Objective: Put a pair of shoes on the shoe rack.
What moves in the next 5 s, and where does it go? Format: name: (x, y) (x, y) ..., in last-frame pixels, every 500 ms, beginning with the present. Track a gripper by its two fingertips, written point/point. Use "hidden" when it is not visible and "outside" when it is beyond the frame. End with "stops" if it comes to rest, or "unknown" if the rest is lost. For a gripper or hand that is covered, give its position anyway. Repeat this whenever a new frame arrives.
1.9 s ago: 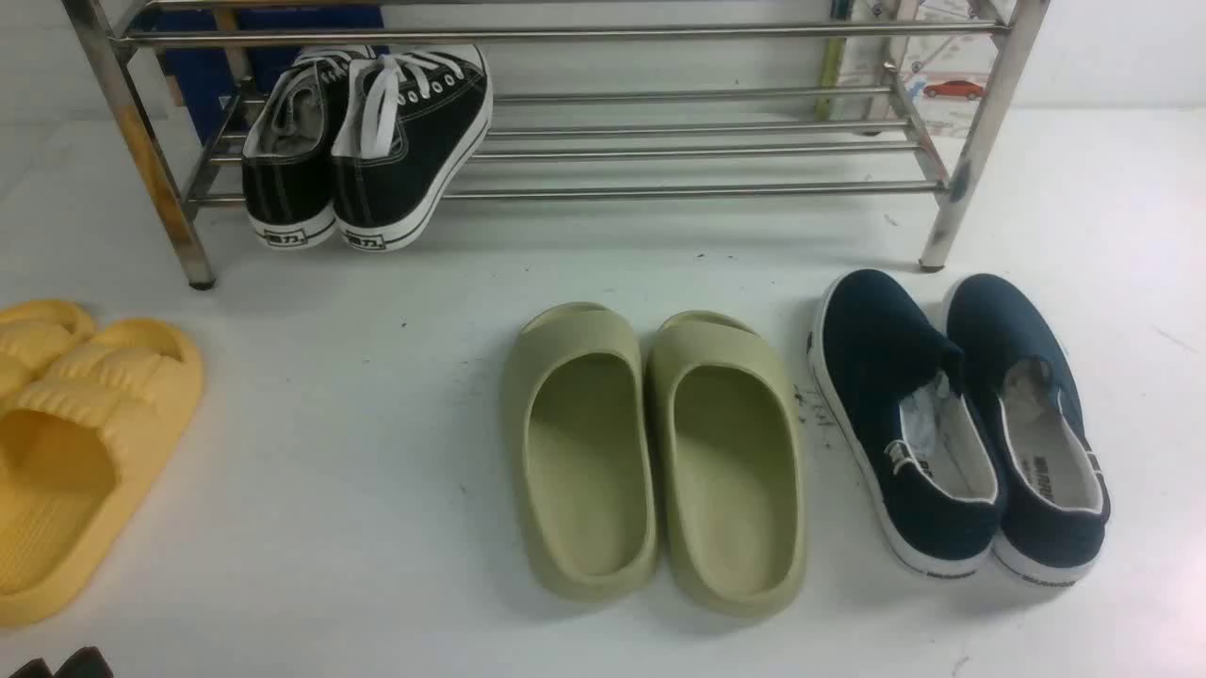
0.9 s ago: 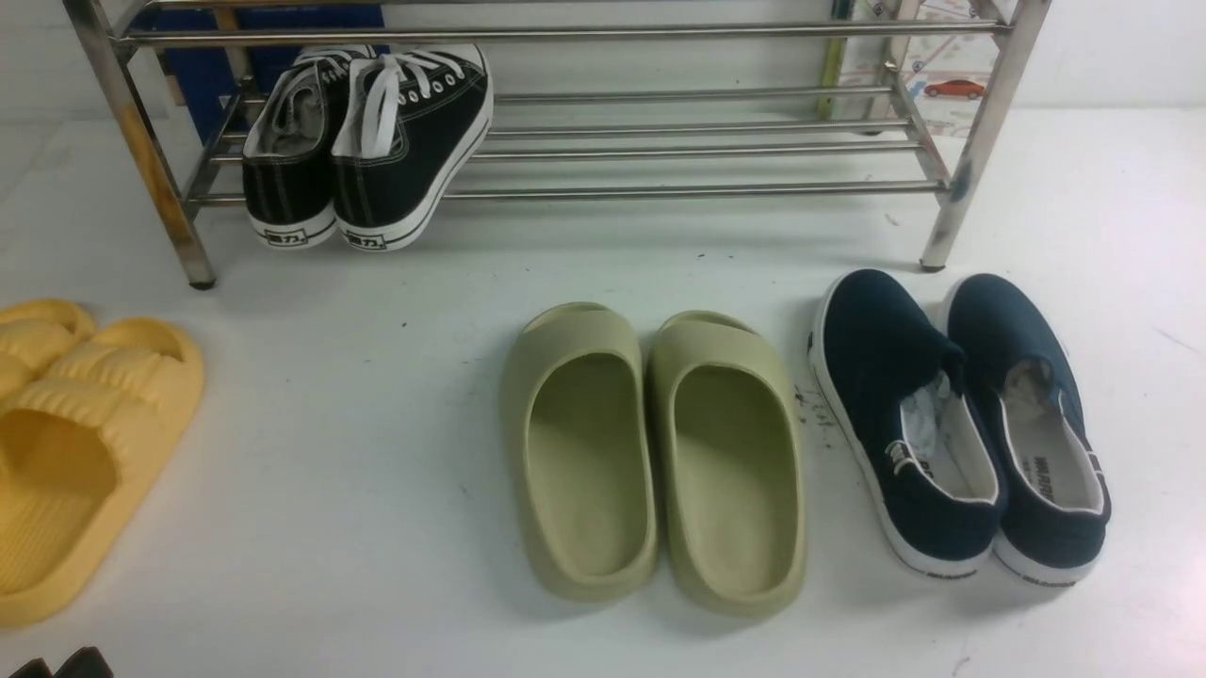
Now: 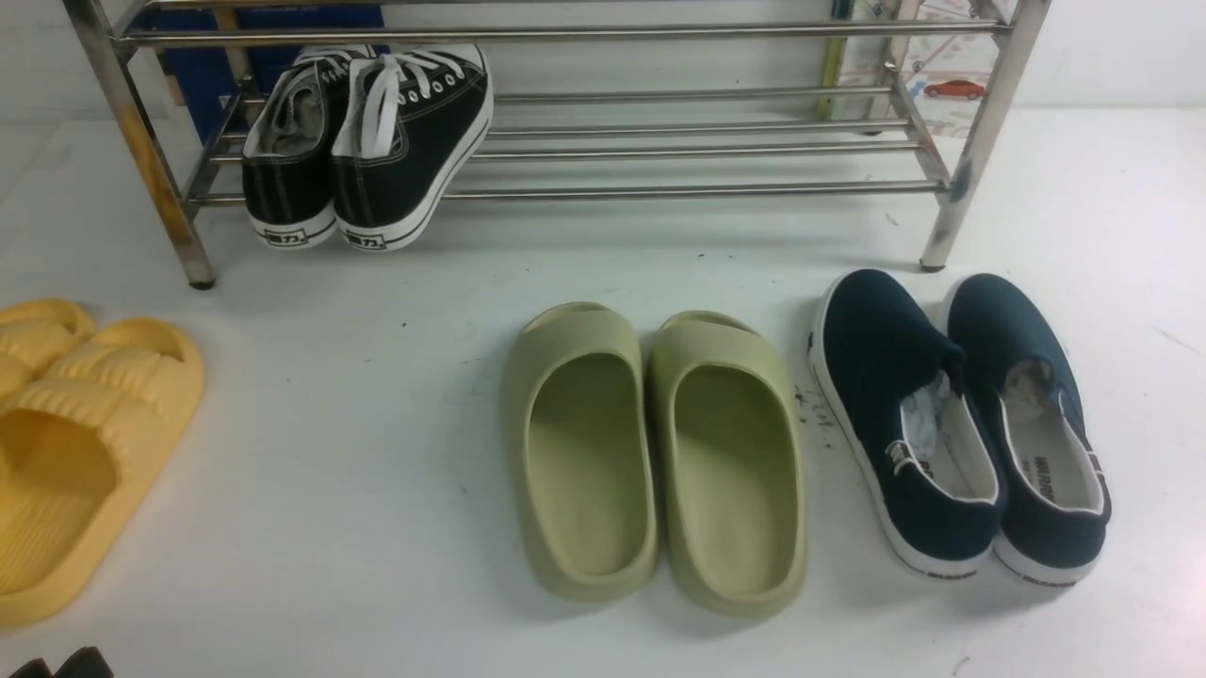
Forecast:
navy slip-on shoe: (906, 422) (906, 422) (906, 422) (906, 422) (899, 422) (900, 425) (892, 393) (822, 257) (769, 221) (752, 197) (758, 179)
robot's right gripper: outside outside (1143, 332)/(1146, 331) (884, 457)/(948, 437) (823, 521)/(860, 506) (846, 518)/(865, 512) (856, 515)/(864, 512) (773, 334)/(781, 332) (722, 269)/(729, 266) (741, 232)/(748, 229) (738, 228)/(744, 224)

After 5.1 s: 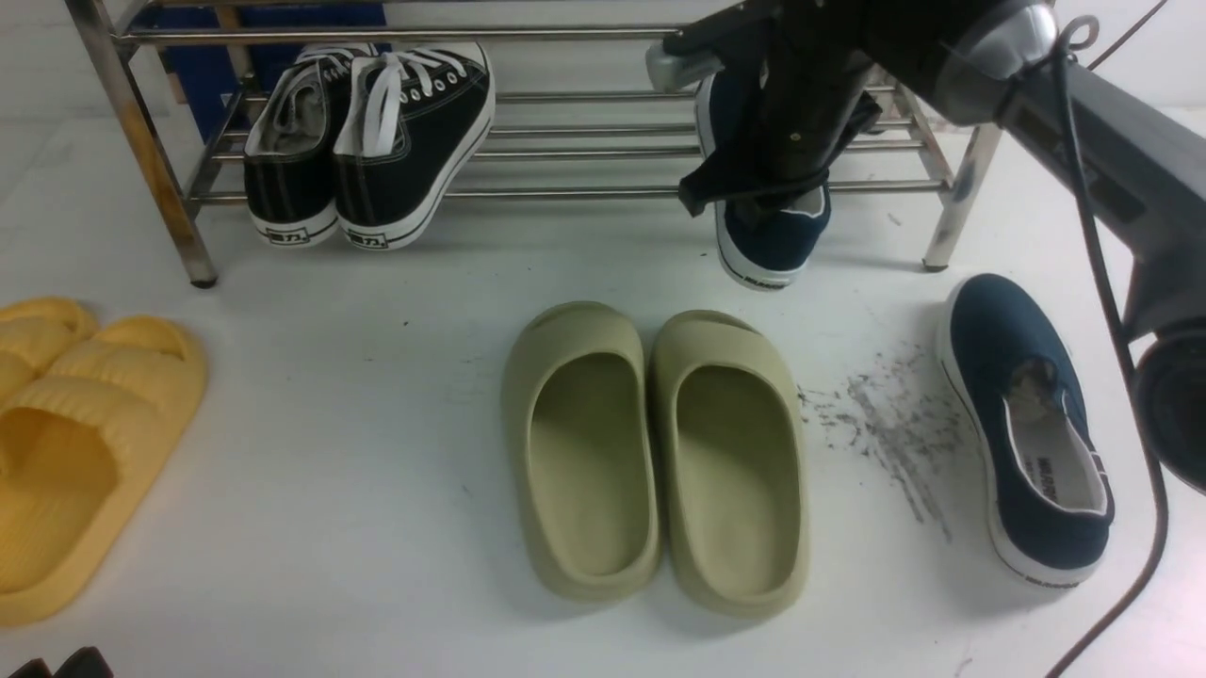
navy slip-on shoe: (759, 175) (765, 171) (758, 170) (750, 165) (742, 159) (733, 152) (731, 151) (731, 149) (727, 131) (723, 123) (722, 120)
robot's right gripper: (740, 215)/(746, 211) (744, 215)/(750, 212) (732, 203)/(738, 200) (725, 196)/(732, 192) (713, 173)/(758, 151) (706, 135)/(754, 117) (759, 158)/(759, 158) (751, 261)/(751, 261) (738, 218)/(739, 217) (729, 221)/(730, 221) (720, 182)/(721, 182)

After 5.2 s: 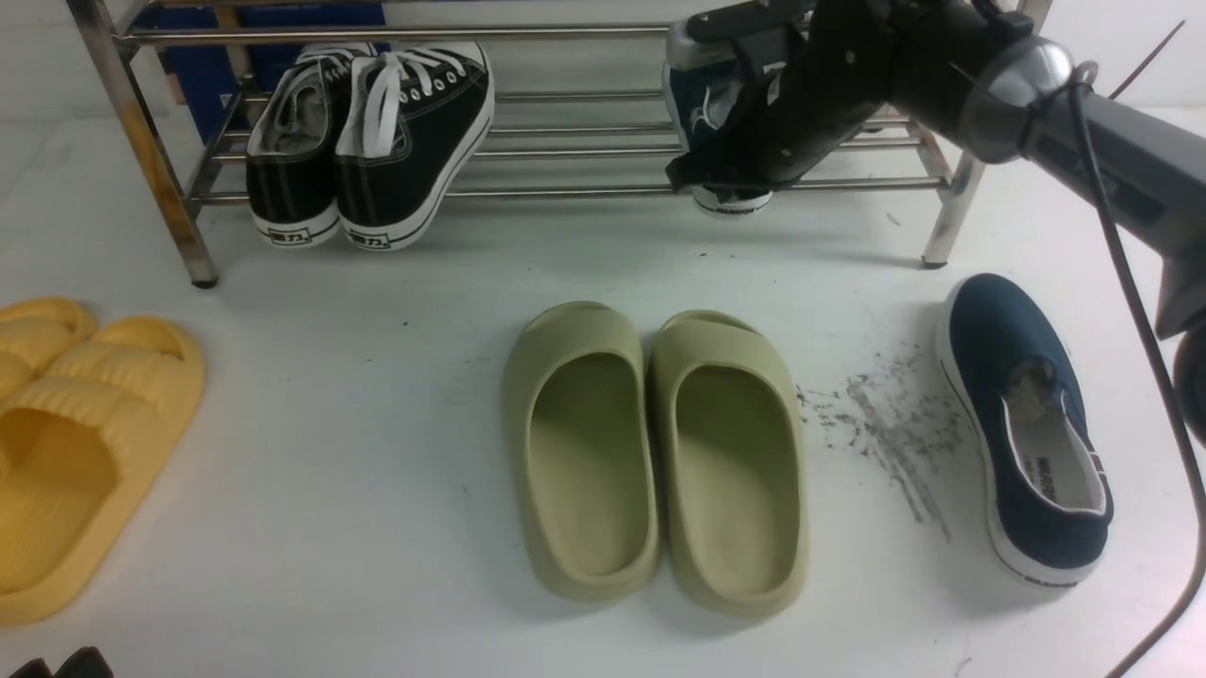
navy slip-on shoe: (1025, 426) (1025, 426) (1025, 426) (1025, 426) (1017, 361) (1003, 254) (898, 195) (859, 175) (845, 158) (839, 142) (833, 142)
robot's right gripper: (722, 184)/(725, 183) (707, 200)/(761, 186) (844, 267)/(904, 241) (956, 477)/(1022, 457) (971, 509)/(988, 504) (961, 319)/(966, 317) (860, 255)/(864, 253) (846, 228)/(850, 227) (812, 204)/(816, 203) (809, 180)/(816, 178) (783, 164)/(831, 153)

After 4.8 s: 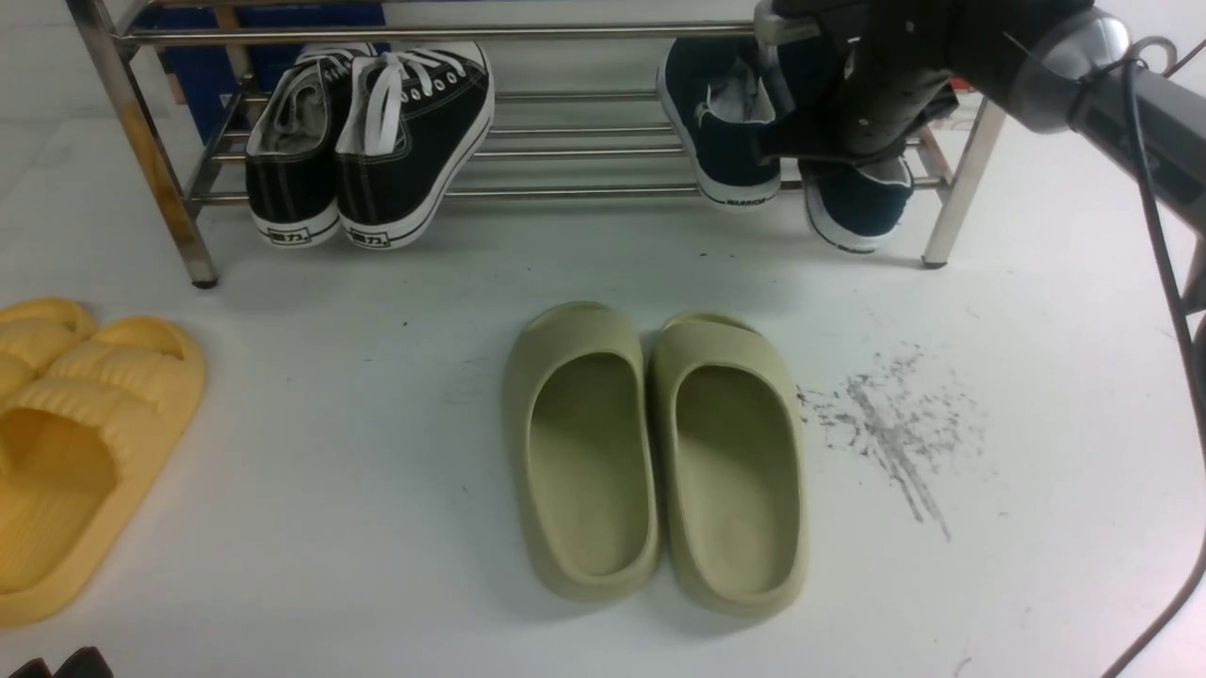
navy slip-on shoe: (837, 139) (829, 146) (824, 150) (823, 146) (826, 139) (829, 133) (829, 113) (823, 117) (820, 107) stops
robot's right gripper: (801, 166)/(836, 156) (787, 176)/(834, 165) (808, 159)/(854, 145) (816, 173)/(845, 164) (866, 225)/(866, 225) (832, 209)/(832, 209) (826, 154)/(827, 153) (865, 176)/(866, 175) (836, 176)/(837, 176) (792, 181)/(793, 180) (733, 167)/(734, 167)

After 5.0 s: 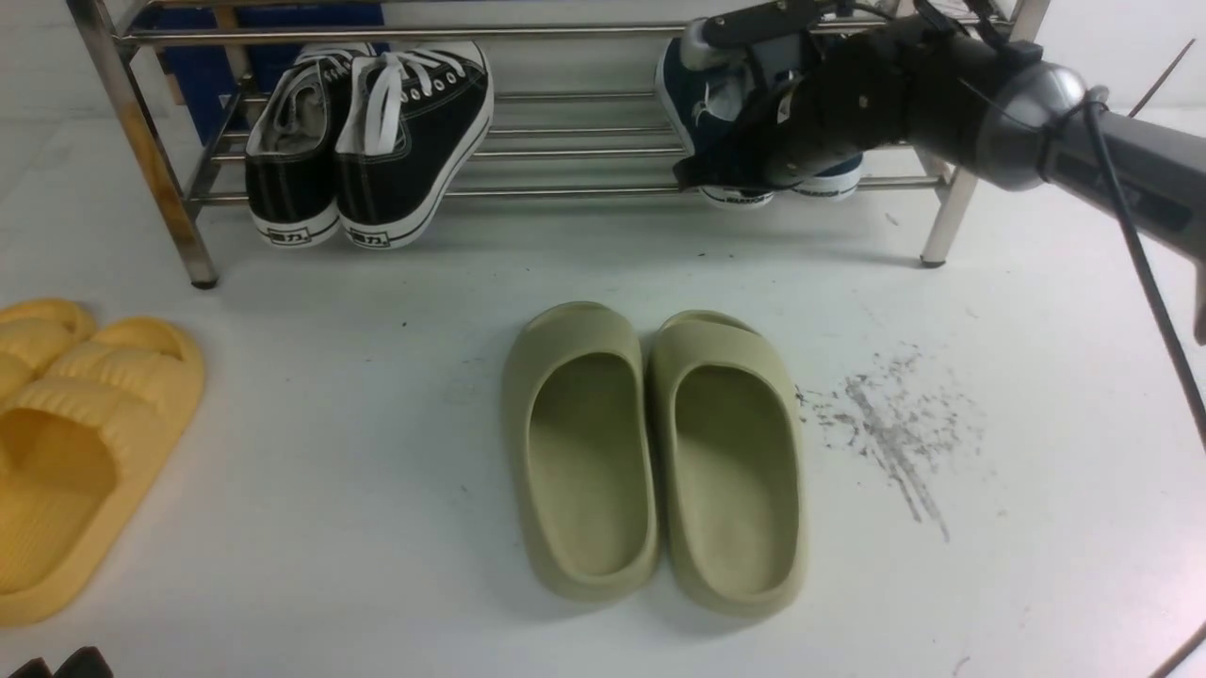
robot's right gripper: (733, 167)/(734, 167) (802, 130)/(803, 129) (1088, 155)/(1092, 153) outside outside outside outside outside stops

